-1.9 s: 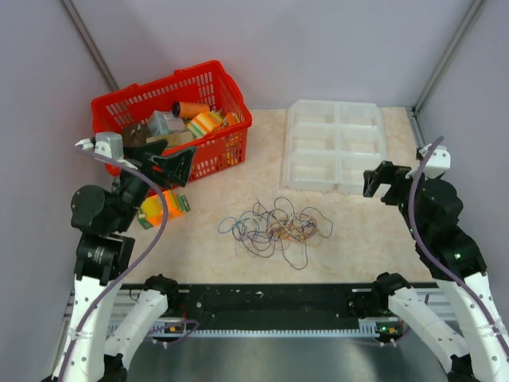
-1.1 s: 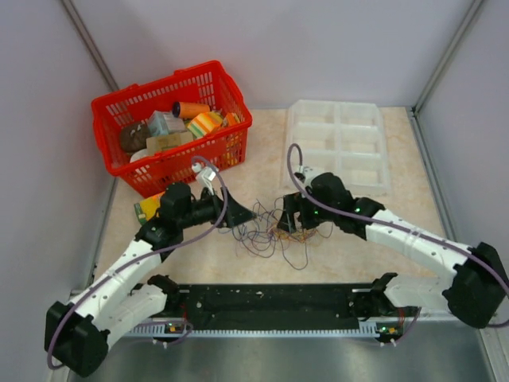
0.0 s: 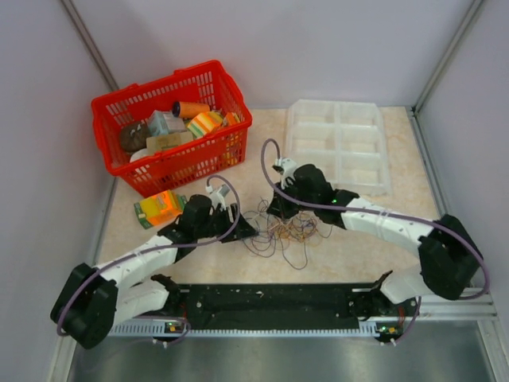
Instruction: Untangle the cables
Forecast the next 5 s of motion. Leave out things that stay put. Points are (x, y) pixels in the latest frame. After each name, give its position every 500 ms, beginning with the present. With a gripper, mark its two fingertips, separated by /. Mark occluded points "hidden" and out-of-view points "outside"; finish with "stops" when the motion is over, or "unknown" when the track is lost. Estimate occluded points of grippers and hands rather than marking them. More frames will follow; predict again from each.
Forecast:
tangle of coloured cables: (278, 230) (285, 234) (289, 241) (293, 242) (295, 242) (290, 239) stops
black cable: (282, 220) (288, 214) (329, 202) (304, 210) (325, 196) (378, 208) (309, 202) (281, 214) (282, 213) (273, 228) (282, 218)
white cable: (282, 229) (286, 228) (290, 235) (294, 236) (298, 236) (293, 236) stops
robot's left gripper: (248, 235)/(258, 233) (263, 236)/(268, 233) (242, 222)/(249, 219) (273, 212)/(283, 216) (301, 233)/(306, 231) (252, 194)/(262, 195) (274, 194)/(287, 211) (277, 189)/(288, 203) (279, 200)/(279, 200) stops
robot's right gripper: (267, 211)/(267, 211) (287, 192)/(287, 192) (362, 162)/(362, 162) (303, 181)/(303, 181) (342, 157)/(342, 157) (400, 139)/(400, 139) (315, 167)/(316, 167) (270, 186)/(270, 186) (285, 199)/(303, 181) (270, 227)/(279, 204) (278, 213)/(292, 194)

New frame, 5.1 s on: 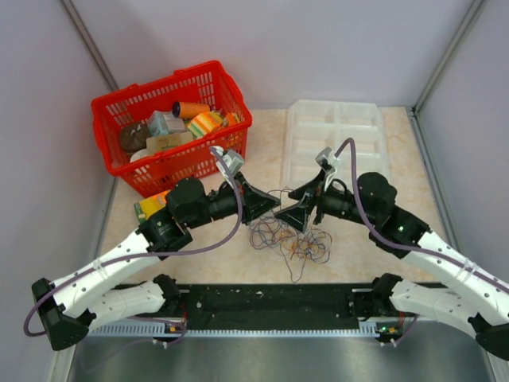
black cable: (284, 216) (279, 213) (309, 195) (364, 128) (367, 140) (366, 158) (355, 166) (352, 155) (352, 165) (352, 169) (352, 171)
robot's left gripper: (280, 201)/(280, 201) (282, 197)/(282, 197) (266, 186)/(279, 195) (253, 208)/(266, 215) (265, 213)/(277, 219) (270, 213)/(282, 220) (273, 214)/(285, 220) (272, 212)/(282, 219) (275, 214)/(285, 220) (280, 218)/(289, 224) (278, 219)/(287, 225)
robot's right gripper: (275, 212)/(288, 194) (268, 219)/(276, 209) (296, 180)/(297, 180) (352, 105)/(353, 105) (363, 116)/(363, 116) (361, 146)/(361, 146) (338, 159)/(339, 159) (330, 133)/(330, 133) (340, 165)/(340, 165) (348, 170)/(349, 170) (346, 175)/(353, 176)

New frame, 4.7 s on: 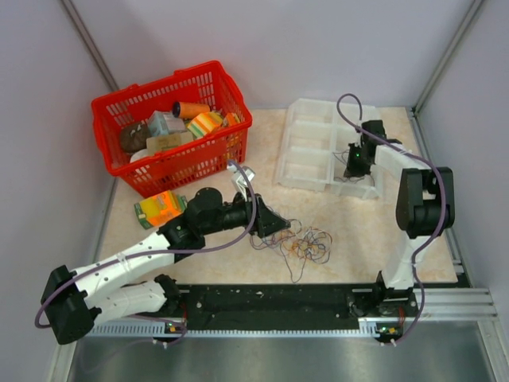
tangle of coloured cables: (290, 239) (290, 239) (290, 239) (290, 239) (290, 239) (289, 239) (285, 239) (282, 239) (275, 243) (273, 247) (276, 244)
white cable: (293, 236) (293, 236) (293, 236) (293, 236) (293, 236) (291, 231) (285, 219) (280, 207) (269, 194) (277, 195) (279, 195)
robot's left gripper: (280, 218)/(290, 223) (277, 220)/(287, 226) (281, 216)/(291, 222) (278, 217)/(289, 223) (282, 224)/(294, 229) (294, 229)/(302, 231) (298, 230)/(298, 230) (294, 203)/(294, 203) (270, 163)/(270, 163) (272, 174)/(272, 174) (263, 169)/(271, 175)
robot's right gripper: (346, 175)/(348, 176) (345, 167)/(353, 169) (345, 155)/(356, 159) (354, 177)/(355, 177) (344, 171)/(359, 173) (315, 233)/(325, 233) (312, 238)/(323, 240) (313, 233)/(323, 236) (312, 224)/(326, 224) (272, 212)/(280, 203) (278, 201)/(278, 201)

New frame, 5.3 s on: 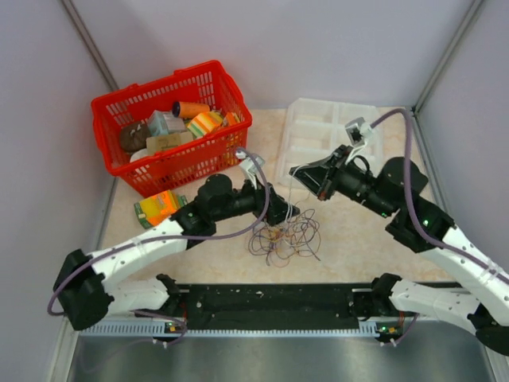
tangle of coloured cables: (284, 237) (288, 235) (288, 238) (288, 242) (291, 244) (302, 240) (313, 236) (318, 239) (319, 243) stops
white cable: (292, 199) (301, 201) (304, 210) (307, 218) (312, 220) (334, 192) (356, 164) (336, 158) (319, 159) (327, 156) (325, 156)
robot's left gripper: (284, 200)/(298, 210) (307, 207)/(314, 214) (269, 195)/(284, 211) (258, 174)/(281, 187) (241, 189)/(259, 204) (300, 231)/(308, 235) (300, 232)/(305, 231) (277, 223)/(283, 224) (295, 211)/(303, 225) (311, 214)/(321, 222) (328, 228)/(328, 238)
robot's right gripper: (290, 169)/(290, 168) (297, 168)/(298, 168) (305, 189)/(305, 189) (309, 200)/(309, 200) (329, 212)/(329, 212) (325, 172)/(325, 172) (350, 130)/(351, 129) (363, 84)/(363, 84) (310, 118)/(310, 118) (319, 117)/(319, 117) (317, 117)/(317, 117)

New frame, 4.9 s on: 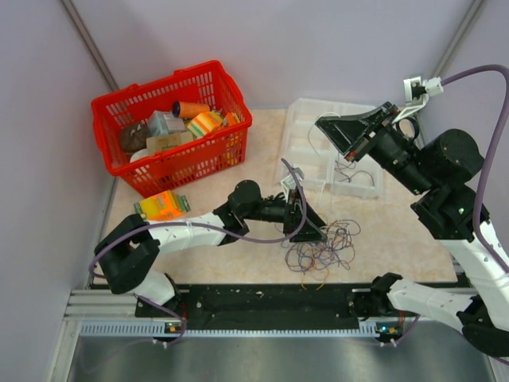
tangle of coloured cables: (320, 247) (324, 240) (312, 240) (300, 240) (295, 240) (297, 242) (299, 244) (295, 241) (289, 240) (286, 241) (284, 243)
white cable: (324, 156) (326, 156) (374, 135) (423, 114) (438, 96) (386, 101) (378, 102) (390, 83) (343, 26) (387, 42) (379, 39)
robot's left gripper: (327, 226)/(328, 237) (331, 229)/(331, 229) (286, 244)/(286, 244) (257, 229)/(257, 229) (230, 225)/(230, 225) (271, 206)/(288, 220) (315, 195)/(327, 204) (261, 216)/(268, 220) (250, 228)/(250, 228) (244, 234)/(244, 234) (236, 241)/(236, 241)
robot's right gripper: (317, 117)/(317, 117) (318, 116)/(318, 116) (377, 54)/(377, 54) outside outside (347, 40)/(347, 40) (386, 37)/(386, 37) outside outside outside outside

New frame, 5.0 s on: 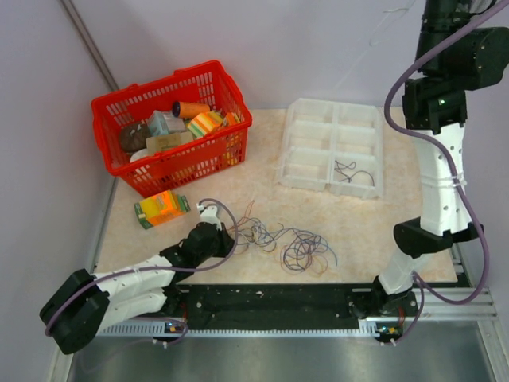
white cable: (378, 38) (375, 40) (366, 49) (335, 93) (338, 85) (337, 83) (322, 99) (311, 122) (307, 157) (305, 166) hidden
robot's left gripper: (235, 242)/(235, 242) (235, 243)/(235, 243) (240, 241)/(240, 241) (240, 242)/(240, 242) (240, 242)/(240, 242) (239, 242)/(239, 242) (239, 243)/(239, 243) (239, 242)/(239, 242) (244, 235)/(244, 235) (251, 215)/(251, 215) (255, 217)/(255, 217)
robot's right gripper: outside outside outside (337, 47)/(338, 47) (339, 17)/(339, 17) outside (314, 61)/(314, 61) (311, 92)/(311, 92) (301, 144)/(301, 144) (303, 165)/(318, 164) (280, 202)/(294, 192)

